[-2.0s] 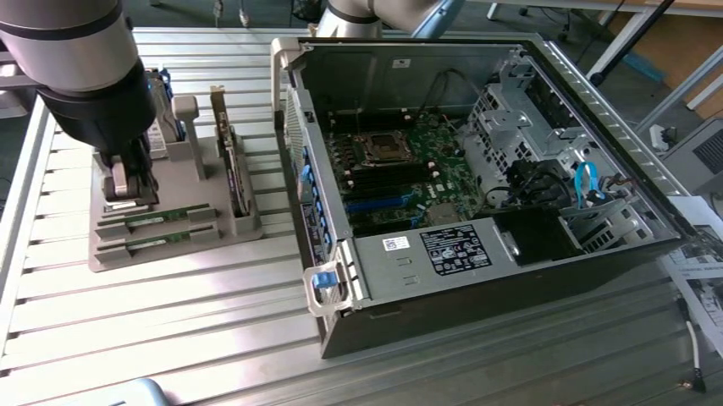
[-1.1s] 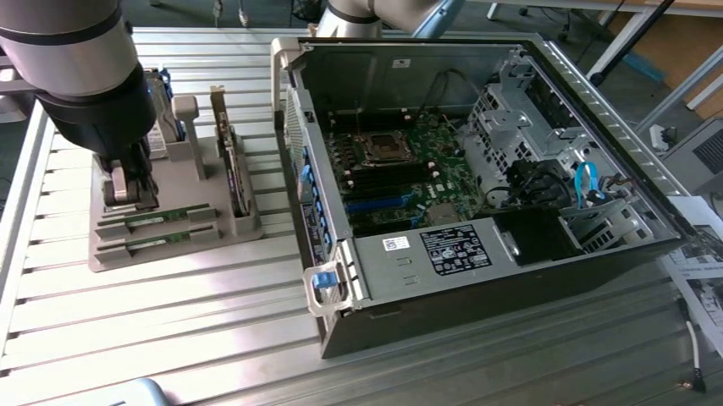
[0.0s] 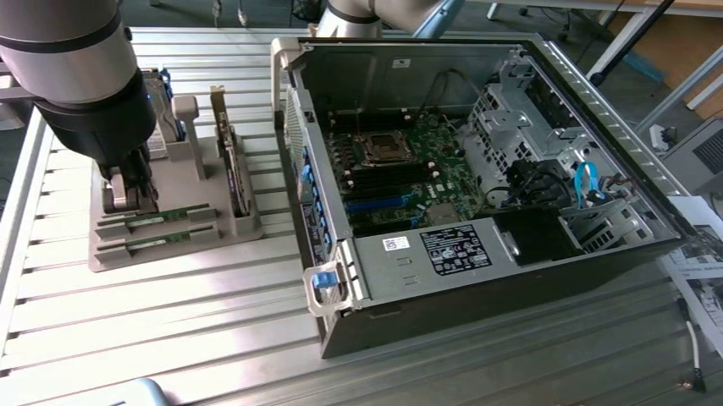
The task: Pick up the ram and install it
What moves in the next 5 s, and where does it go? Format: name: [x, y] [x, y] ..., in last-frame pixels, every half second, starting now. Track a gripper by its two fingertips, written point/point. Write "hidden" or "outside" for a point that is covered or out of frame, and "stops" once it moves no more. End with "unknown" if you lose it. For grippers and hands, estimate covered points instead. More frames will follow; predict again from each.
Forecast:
gripper: [147, 200]/[147, 210] [147, 200]/[147, 210] [148, 201]/[148, 212] [148, 203]/[149, 213] [149, 204]/[149, 215] [149, 206]/[150, 216] [150, 207]/[151, 217] [151, 208]/[151, 219] stops

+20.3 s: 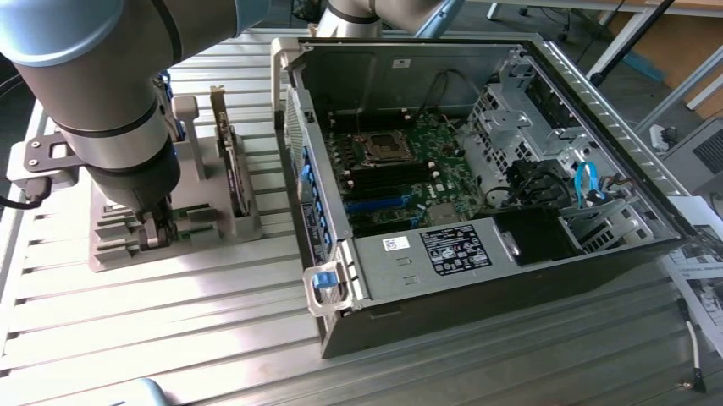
green RAM stick: [157, 239] [157, 238] [156, 238] [156, 237] [156, 237] [155, 235] [154, 233] [153, 232] [152, 230] [150, 227] [149, 225]
gripper: [167, 236]/[167, 239] [167, 236]/[167, 238] [166, 236]/[167, 237] [166, 235]/[166, 236] [166, 233]/[166, 235] [165, 232]/[165, 233] [165, 229]/[165, 231] [164, 227]/[164, 229] [164, 225]/[164, 226] [163, 223]/[163, 224] [161, 219]/[162, 221]

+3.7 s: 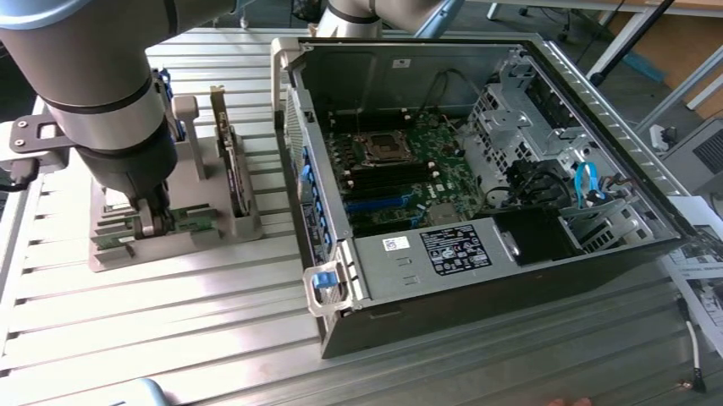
green RAM stick: [152, 231] [151, 229] [150, 226] [148, 224] [147, 221] [145, 218] [143, 215] [142, 211] [140, 207] [138, 204] [136, 200]
gripper: [164, 227]/[164, 228] [163, 224]/[163, 225] [162, 221]/[162, 222] [161, 218]/[161, 220] [160, 215]/[160, 216] [159, 211]/[159, 212] [158, 208]/[158, 209] [156, 204]/[156, 205] [155, 200]/[155, 201] [153, 196]/[154, 197] [152, 192]/[152, 193]

